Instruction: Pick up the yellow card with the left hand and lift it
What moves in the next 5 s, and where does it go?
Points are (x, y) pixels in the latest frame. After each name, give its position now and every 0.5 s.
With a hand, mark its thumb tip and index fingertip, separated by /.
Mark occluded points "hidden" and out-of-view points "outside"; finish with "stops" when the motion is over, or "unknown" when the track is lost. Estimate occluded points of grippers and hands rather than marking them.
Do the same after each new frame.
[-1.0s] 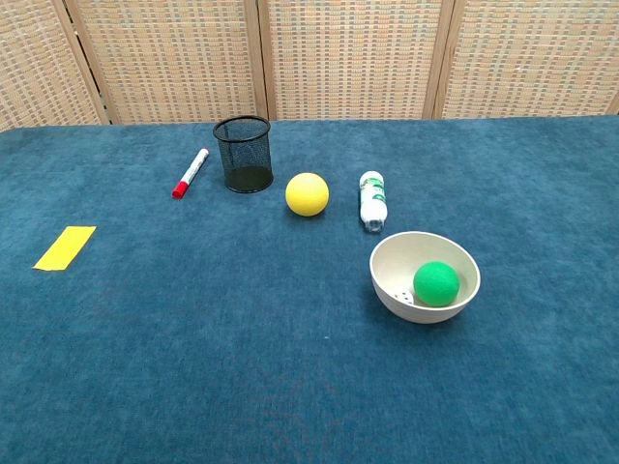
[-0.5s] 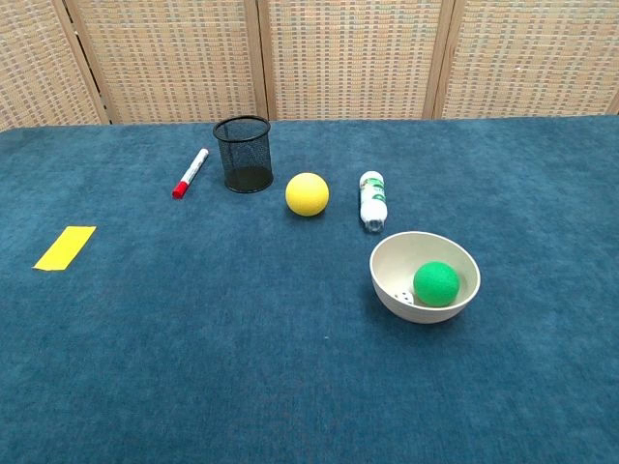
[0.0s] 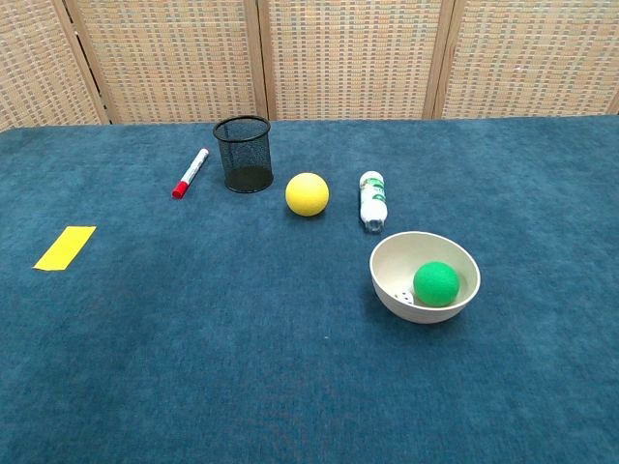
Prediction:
yellow card: (65, 248) (65, 248) (65, 248) (65, 248) (65, 248) (71, 245) (68, 245) (69, 242) (71, 226) (78, 164) hidden
left hand: outside (19, 248)/(39, 221) (31, 268)/(47, 243) (34, 271)/(48, 245) (44, 267)/(56, 244) (51, 246)/(65, 221) (41, 256)/(54, 242) (39, 252)/(44, 251) (43, 229)/(48, 227) (59, 146)/(64, 143) outside

